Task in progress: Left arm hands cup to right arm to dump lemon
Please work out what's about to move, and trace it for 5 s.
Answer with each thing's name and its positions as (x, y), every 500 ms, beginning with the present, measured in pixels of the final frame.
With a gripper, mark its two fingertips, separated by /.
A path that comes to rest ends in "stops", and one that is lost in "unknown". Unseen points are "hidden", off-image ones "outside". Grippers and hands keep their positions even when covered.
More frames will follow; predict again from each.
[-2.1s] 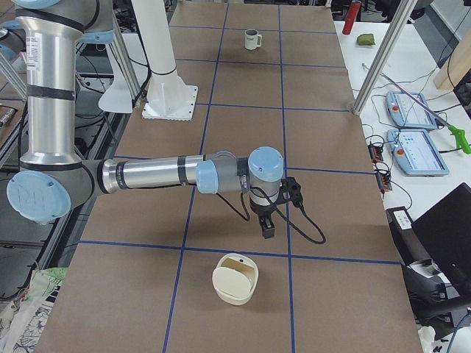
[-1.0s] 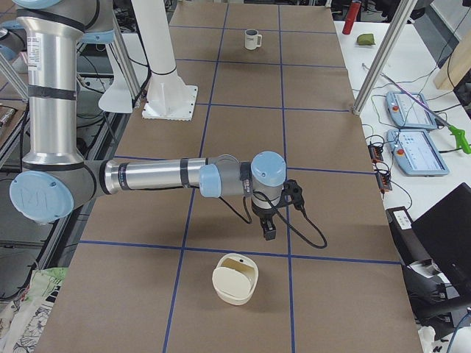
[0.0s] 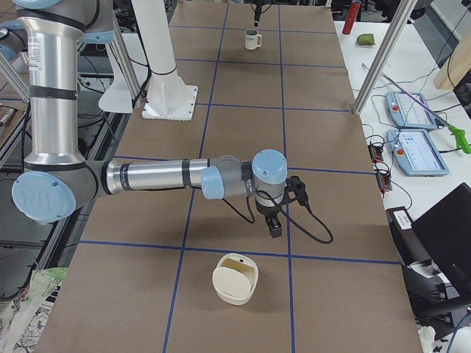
white mug: (252, 40) (252, 40) (252, 40) (260, 42) (272, 45) (273, 61) (275, 76) (279, 80) (284, 78) stops
robot's left gripper: (254, 28)/(252, 33) (250, 34)/(247, 39) (248, 38)/(247, 40) (255, 39)/(255, 40) (265, 44)/(266, 45) (265, 61)/(265, 62) (267, 75)/(268, 75) (271, 75)/(272, 75) (280, 71)/(280, 71) stops
robot's right gripper: (264, 209)/(273, 233) (263, 210)/(271, 234) (263, 211)/(271, 235) (263, 209)/(272, 233) (268, 197)/(278, 220) (273, 166)/(285, 184) (276, 128)/(286, 143) (271, 103)/(280, 116) (260, 92)/(269, 104) (259, 85)/(267, 98) (264, 82)/(271, 94)

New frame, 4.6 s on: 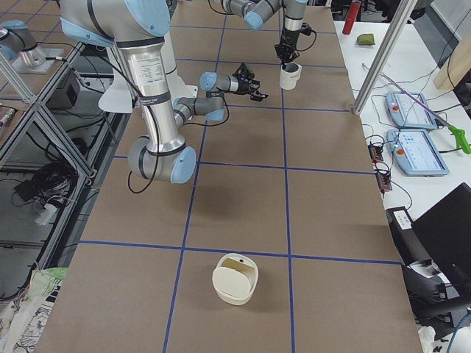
white mug: (290, 76) (287, 77) (283, 79) (278, 82) (276, 83) (274, 83) (273, 84) (273, 84) (274, 85) (275, 86) (277, 99)
robot's left gripper: (280, 72)/(281, 72) (277, 72)/(278, 72) (272, 75)/(273, 75) (268, 78)/(269, 78) (267, 78)/(267, 78) (264, 79)/(264, 80) (263, 79)/(264, 80) (263, 80)/(263, 80) (259, 69)/(270, 76) (260, 65)/(273, 72) (267, 51)/(280, 56)
robot's right gripper: (259, 85)/(267, 97) (265, 82)/(271, 94) (266, 82)/(272, 94) (266, 82)/(273, 94) (267, 83)/(273, 95) (267, 83)/(273, 95) (267, 83)/(274, 95) (268, 84)/(274, 95) (268, 85)/(274, 95) (268, 85)/(274, 95) (273, 95)/(278, 107)

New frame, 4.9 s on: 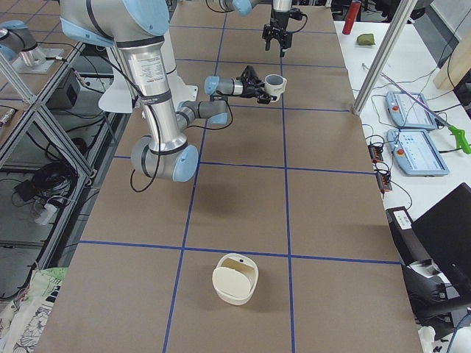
white mug: (275, 88) (281, 127) (287, 167) (280, 199) (267, 227) (268, 229) (269, 230) (273, 228) (291, 201) (311, 177) (322, 155)
yellow lemon: hidden hidden hidden hidden (262, 227) (255, 244) (248, 261) (242, 275) stops
robot's left gripper: (265, 54)/(279, 60) (270, 49)/(282, 54) (269, 49)/(281, 55) (270, 50)/(282, 55) (270, 49)/(282, 55) (272, 47)/(284, 53) (275, 40)/(288, 44) (276, 38)/(290, 43) (277, 38)/(290, 44) (277, 39)/(289, 45) (277, 41)/(287, 47)
robot's right gripper: (271, 88)/(276, 99) (281, 121)/(286, 134) (288, 164)/(295, 181) (273, 191)/(273, 215) (269, 213)/(260, 233) (274, 224)/(260, 228) (274, 237)/(263, 226) (280, 232)/(269, 215) (297, 200)/(283, 190) (316, 164)/(302, 176) (322, 143)/(318, 164)

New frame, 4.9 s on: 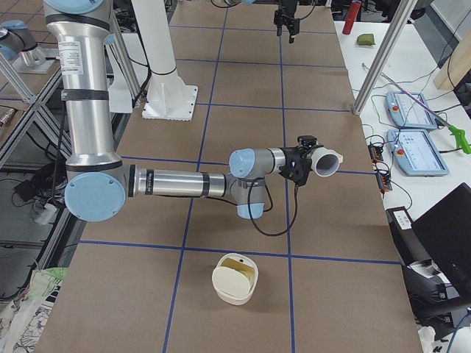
white mug: (325, 162) (312, 137) (300, 113) (288, 91) (284, 85) (280, 78) (281, 77) (283, 76) (283, 76) (282, 73) (284, 65)
robot's left gripper: (276, 40)/(288, 46) (276, 45)/(287, 52) (278, 52)/(288, 59) (281, 56)/(292, 64) (276, 62)/(285, 70) (272, 64)/(280, 71) (271, 66)/(278, 72) (272, 67)/(277, 72) (273, 69)/(275, 71) (274, 69)/(275, 70) (279, 64)/(279, 64)
robot's right gripper: (321, 147)/(314, 167) (317, 134)/(319, 152) (302, 109)/(306, 121) (283, 93)/(287, 102) (277, 81)/(279, 90) (278, 79)/(280, 88) (279, 77)/(281, 87) (281, 77)/(284, 87) (282, 77)/(284, 87) (280, 78)/(282, 90) (273, 88)/(276, 99)

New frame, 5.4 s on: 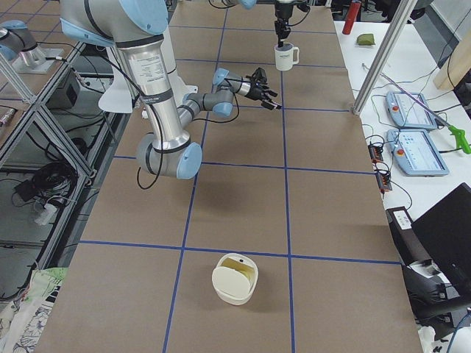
white mug: (285, 57) (276, 45) (268, 37) (264, 40) (259, 43) stops
robot's left gripper: (278, 51)/(278, 51) (268, 41)/(268, 41) (264, 30)/(264, 30) (259, 35)/(259, 35) (259, 32)/(258, 35) (269, 10)/(268, 17) outside outside outside outside/(258, 1) outside/(258, 2)
robot's right gripper: (276, 96)/(279, 107) (289, 108)/(294, 121) (297, 125)/(303, 140) (289, 152)/(296, 172) (277, 175)/(288, 195) (276, 185)/(288, 206) (267, 200)/(278, 223) (259, 212)/(269, 235) (257, 214)/(267, 237) (256, 216)/(265, 240) (255, 217)/(264, 241)

